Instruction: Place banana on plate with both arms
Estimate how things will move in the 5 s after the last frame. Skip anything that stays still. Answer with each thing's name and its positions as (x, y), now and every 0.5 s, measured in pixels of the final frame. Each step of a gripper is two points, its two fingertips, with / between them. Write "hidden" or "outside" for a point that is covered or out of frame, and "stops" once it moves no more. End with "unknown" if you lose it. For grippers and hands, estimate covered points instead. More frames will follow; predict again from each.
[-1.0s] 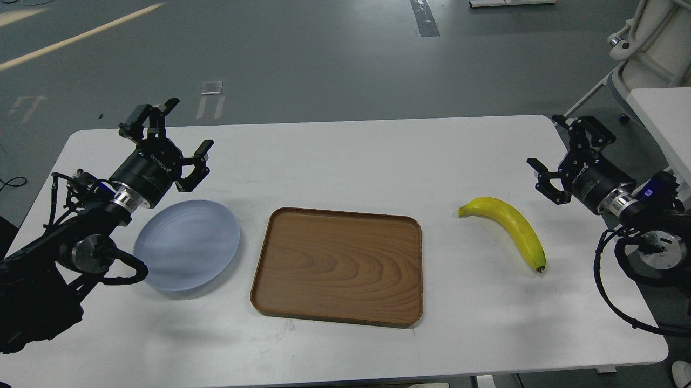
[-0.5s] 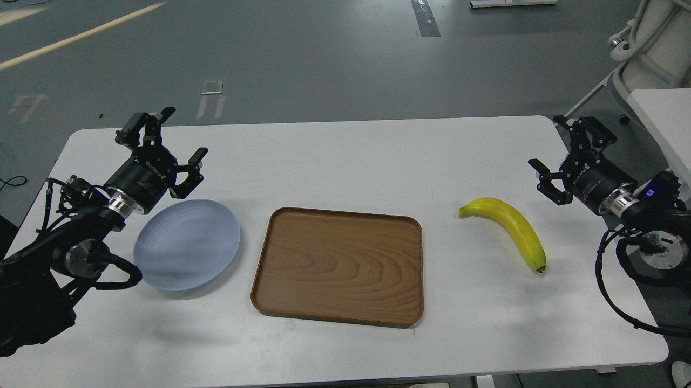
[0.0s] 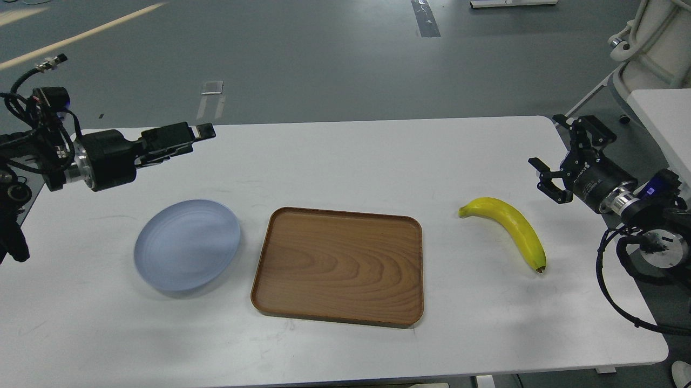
light blue plate: (188, 245) (188, 245) (188, 245) (196, 243) (223, 191) (344, 227) (366, 248) (372, 260) stops
robot's left gripper: (202, 106)/(190, 131) (158, 225)/(123, 216) (151, 232)/(143, 231) (149, 229)/(149, 229) (180, 163)/(180, 163) (319, 189)/(319, 189) (330, 215)/(330, 215) (350, 227)/(321, 209) (287, 75)/(272, 105) (117, 73)/(155, 112) (129, 76)/(166, 114)
robot's right gripper: (559, 118)/(535, 157) (557, 119)/(533, 158) (556, 119)/(532, 159) (556, 119)/(532, 159) (558, 116)/(533, 156) (559, 117)/(535, 157) (562, 117)/(537, 157) (562, 118)/(537, 158) (564, 118)/(539, 158) (549, 136)/(546, 174) (510, 195)/(542, 196)

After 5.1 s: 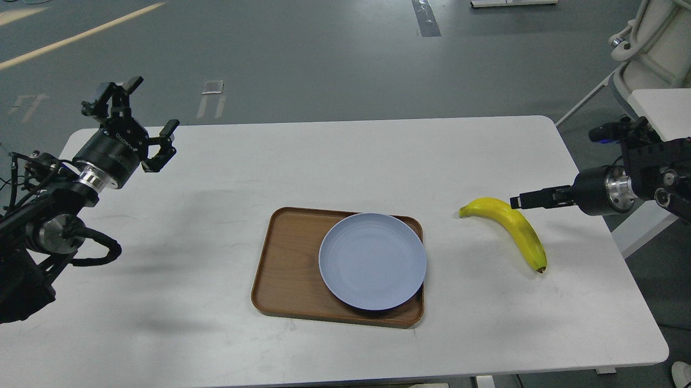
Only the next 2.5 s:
yellow banana: (511, 226) (508, 222) (498, 208) (454, 207) (406, 224) (375, 237)
robot's right gripper: (514, 207)/(548, 204) (504, 229)/(515, 226) (503, 210)/(503, 210) (396, 198)/(396, 198) (374, 241)/(390, 227) (368, 147)/(398, 150)

